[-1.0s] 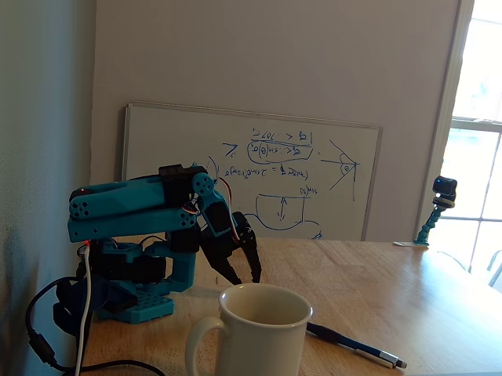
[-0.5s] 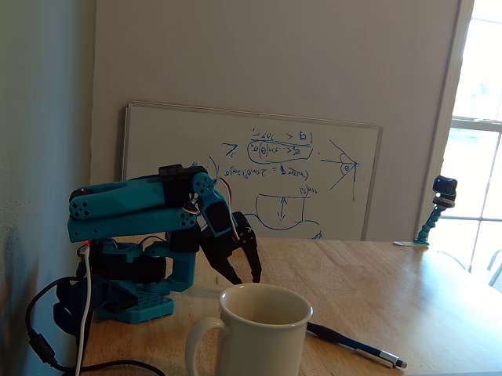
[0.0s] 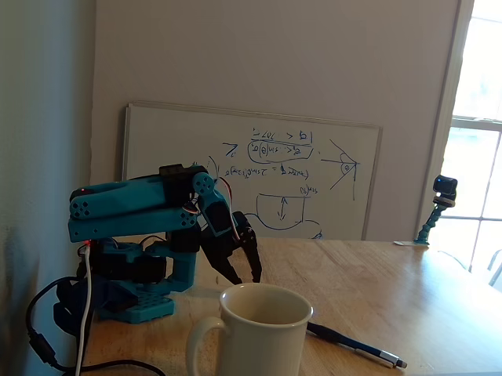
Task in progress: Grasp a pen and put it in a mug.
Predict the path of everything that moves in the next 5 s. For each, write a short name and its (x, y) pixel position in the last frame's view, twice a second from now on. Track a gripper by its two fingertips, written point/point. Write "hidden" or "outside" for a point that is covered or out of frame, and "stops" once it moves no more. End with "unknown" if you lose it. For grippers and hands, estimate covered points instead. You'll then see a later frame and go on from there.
dark blue pen: (346, 342) (346, 342) (346, 342) (346, 342) (346, 341) (347, 340) (348, 338) (344, 322) (336, 295) (338, 254) (337, 230)
black robot gripper: (241, 286)/(256, 283) (260, 278)/(271, 274) (307, 274)/(304, 273) (323, 307)/(322, 300) (322, 329)/(323, 319) (326, 333)/(328, 325) (330, 337)/(332, 331) (330, 325)/(333, 319) (327, 302)/(331, 296) (336, 263)/(343, 254) (337, 229)/(343, 219)

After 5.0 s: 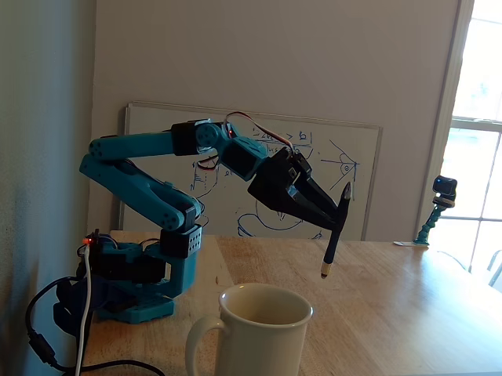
dark blue pen: (337, 230) (309, 194) (285, 195) (270, 257) (249, 311) (246, 318) stops
black robot gripper: (337, 229)/(343, 219) (307, 182)/(313, 177) (281, 181)/(289, 178) (273, 233)/(283, 230) (281, 229)/(295, 227) (325, 216)/(331, 208) (301, 230)/(306, 223) (275, 257)/(281, 251) (253, 284)/(261, 280) (244, 286)/(253, 283) (244, 286)/(253, 283)

